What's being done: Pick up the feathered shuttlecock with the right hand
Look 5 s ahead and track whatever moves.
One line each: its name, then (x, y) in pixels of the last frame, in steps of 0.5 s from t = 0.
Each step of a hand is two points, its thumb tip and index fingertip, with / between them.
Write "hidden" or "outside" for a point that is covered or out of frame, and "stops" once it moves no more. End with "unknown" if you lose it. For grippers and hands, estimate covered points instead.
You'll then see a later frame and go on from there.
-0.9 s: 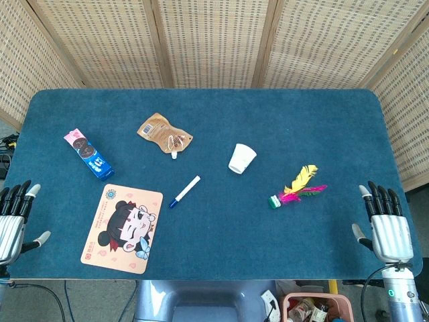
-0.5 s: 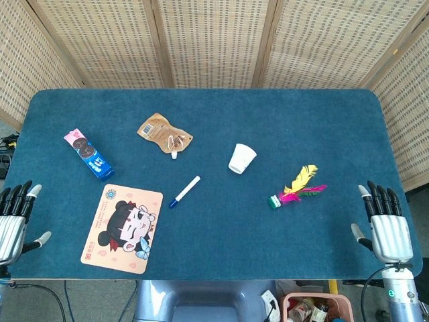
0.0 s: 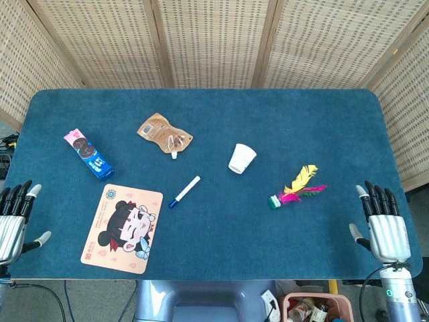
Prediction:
colorful feathered shuttlecock: (297, 188) (297, 188) (297, 188) (297, 188) (297, 188) (297, 188) (297, 188) (296, 187) (296, 186) (296, 183) (296, 176)
right robot hand: (352, 225)/(358, 187) (343, 215)/(347, 182) (319, 194)/(319, 168) (314, 195)/(315, 174) (318, 196)/(319, 178) (315, 193)/(316, 178) (314, 192)/(315, 180) (314, 191)/(315, 183) (314, 190)/(315, 185) (315, 187)/(315, 184) (315, 179)/(316, 176)

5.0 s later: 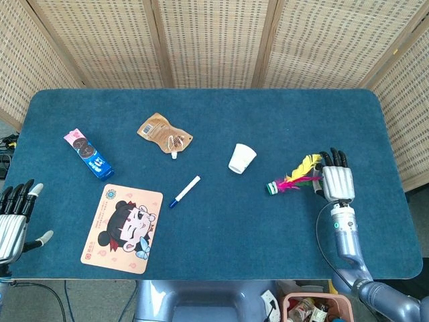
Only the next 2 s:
colorful feathered shuttlecock: (296, 176) (304, 166) (292, 170) (294, 170) (295, 174)
right robot hand: (315, 179)/(316, 176) (315, 172)/(317, 168) (304, 174)/(304, 170) (304, 174)/(304, 170) (298, 177)/(298, 173)

